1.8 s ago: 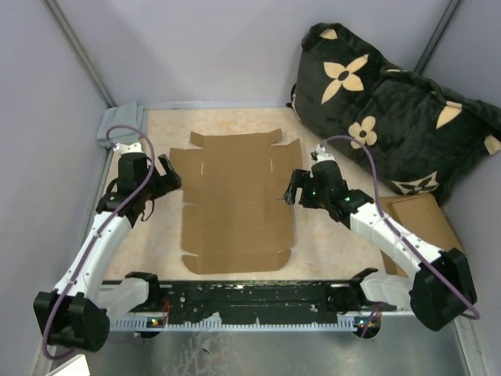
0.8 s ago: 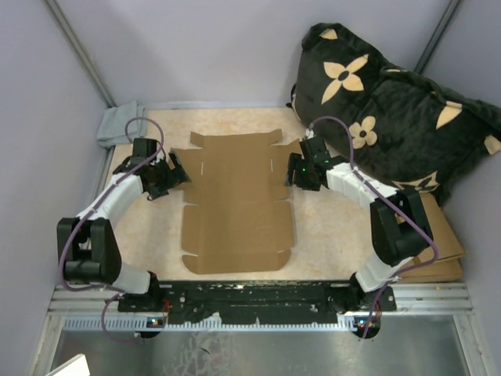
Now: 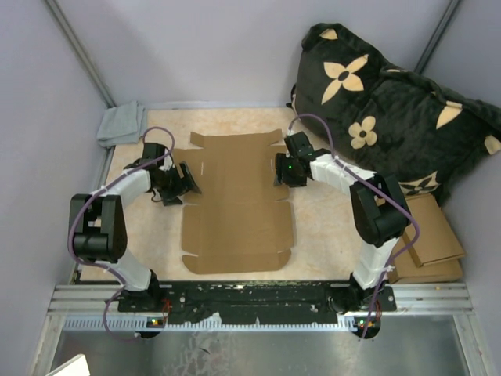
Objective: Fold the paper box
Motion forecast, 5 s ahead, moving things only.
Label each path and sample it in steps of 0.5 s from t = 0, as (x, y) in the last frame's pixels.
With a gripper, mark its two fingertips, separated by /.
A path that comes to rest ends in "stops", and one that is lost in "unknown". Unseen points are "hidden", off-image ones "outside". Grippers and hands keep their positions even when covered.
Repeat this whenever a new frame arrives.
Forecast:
robot's left gripper: (182, 202)/(199, 192) (192, 194)/(209, 186) (203, 190)/(220, 184) (207, 195)/(223, 188) (209, 199)/(225, 192) (204, 207)/(221, 200) (181, 160)/(200, 150) (176, 164)/(193, 154) (181, 160)/(197, 151) (187, 156)/(202, 146) (196, 146)/(210, 138)
robot's right gripper: (275, 185)/(289, 185) (269, 185)/(283, 185) (261, 183)/(275, 183) (249, 190)/(263, 189) (249, 190)/(262, 189) (253, 193)/(267, 192) (259, 141)/(277, 140) (262, 140)/(278, 140) (260, 136)/(274, 136) (253, 144)/(266, 143) (246, 146)/(259, 145)

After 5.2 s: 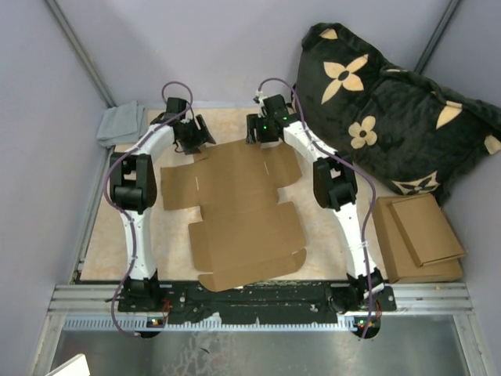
brown cardboard box blank: (238, 210) (237, 210) (238, 210) (240, 208) (240, 208) (240, 208) (240, 208) (242, 208) (244, 198) (248, 200) (250, 210)
robot's left gripper: (200, 151)/(214, 142) (201, 153)/(214, 144) (201, 153)/(214, 144) (191, 141)/(206, 133) (185, 146)/(200, 138) (187, 145)/(202, 138) (191, 149)/(200, 145) (195, 146)/(195, 146) (191, 128)/(191, 128) (199, 147)/(199, 147) (196, 162)/(196, 162)
robot's right gripper: (246, 143)/(260, 142) (240, 142)/(254, 139) (237, 149)/(250, 147) (249, 145)/(263, 142) (256, 133)/(265, 131) (260, 135)/(268, 133) (263, 137)/(264, 137) (264, 142)/(269, 141) (271, 112)/(286, 110) (294, 151)/(310, 148) (303, 162)/(320, 159)

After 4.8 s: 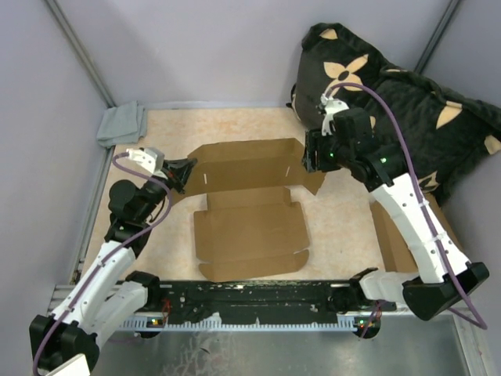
brown cardboard box blank: (250, 208) (250, 212) (251, 213) (251, 217) (248, 225) (246, 233) (245, 233) (244, 233) stops
robot's left gripper: (195, 158)/(195, 158) (197, 167)/(197, 167) (196, 167)/(197, 169) (188, 155)/(198, 161) (188, 164)/(198, 167) (190, 170)/(199, 172) (191, 178)/(199, 178) (196, 181)/(196, 181) (194, 186)/(194, 186) (193, 187)/(193, 187) (192, 183)/(192, 183)
robot's right gripper: (303, 161)/(320, 158) (300, 162)/(314, 159) (303, 158)/(303, 158) (301, 168)/(301, 168) (304, 174)/(304, 174) (295, 177)/(295, 177) (293, 178)/(293, 178) (289, 184)/(294, 183) (289, 184)/(303, 181) (282, 181)/(291, 178) (280, 176)/(280, 176)

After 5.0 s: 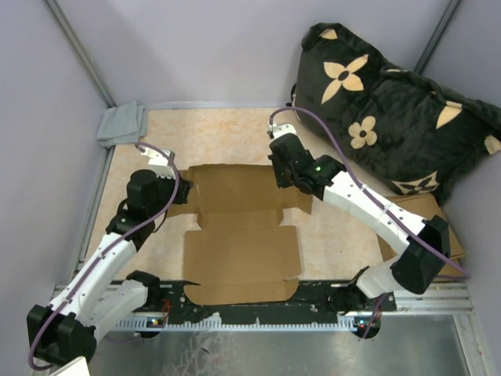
brown cardboard box blank: (240, 232) (241, 233) (242, 233) (241, 223) (237, 211) (233, 205) stops
robot's left gripper: (192, 182)/(192, 182) (189, 182)/(196, 183) (193, 185)/(200, 186) (197, 181)/(197, 181) (191, 166)/(191, 166) (194, 169)/(194, 169) stops
robot's right gripper: (280, 176)/(280, 176) (287, 183)/(287, 183) (285, 182)/(285, 182) (280, 179)/(280, 179) (273, 164)/(273, 164) (265, 166)/(271, 164) (299, 146)/(319, 145) (308, 162)/(321, 162) (293, 165)/(305, 162) (283, 174)/(293, 169) (268, 184)/(278, 177)

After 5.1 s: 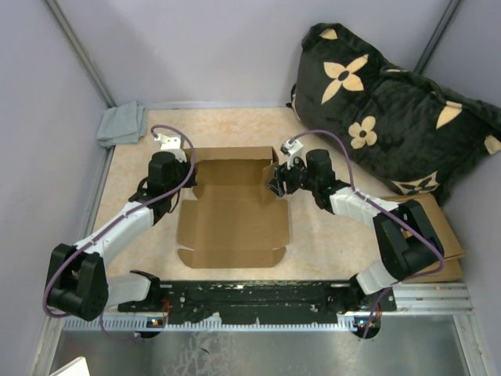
brown cardboard box blank: (232, 207) (233, 206) (234, 204) (235, 203) (236, 203) (259, 209) (260, 212) (261, 217) (264, 220) (262, 218) (260, 214)
robot's left gripper: (196, 170)/(196, 170) (197, 171)/(197, 171) (196, 171)/(196, 171) (197, 173)/(197, 173) (186, 167)/(199, 167) (154, 151)/(172, 145) (174, 157)/(189, 155) (195, 161)/(205, 163) (201, 191)/(210, 191) (194, 198)/(204, 196) (194, 193)/(204, 192)
robot's right gripper: (266, 184)/(276, 177) (263, 174)/(272, 167) (266, 167)/(268, 165) (269, 165)/(270, 165) (278, 169)/(279, 169) (308, 177)/(308, 177) (306, 177)/(306, 177) (302, 177)/(302, 177) (301, 177)/(301, 177) (297, 172)/(297, 172) (293, 169)/(293, 169)

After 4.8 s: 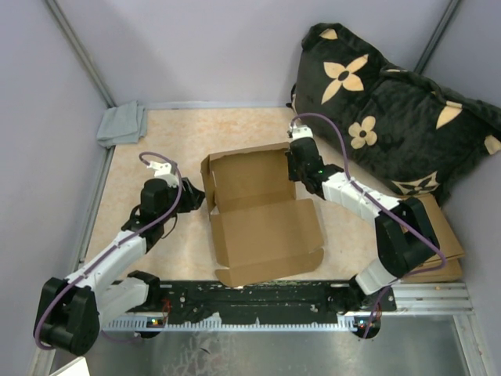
brown cardboard box blank: (261, 215) (258, 214) (255, 210) (255, 212) (253, 222) (253, 226) (249, 226) stops
robot's left gripper: (195, 194)/(205, 193) (189, 194)/(200, 191) (184, 187)/(196, 184) (196, 182)/(207, 180) (202, 185)/(212, 184) (207, 192)/(217, 191) (204, 190)/(204, 190) stops
robot's right gripper: (293, 169)/(293, 169) (293, 169)/(293, 169) (288, 162)/(288, 162) (288, 165)/(288, 165) (290, 176)/(290, 176) (287, 177)/(288, 177) (286, 177)/(286, 177) (284, 177)/(288, 176) (277, 187)/(284, 185) (282, 186)/(282, 186) (280, 187)/(281, 187)

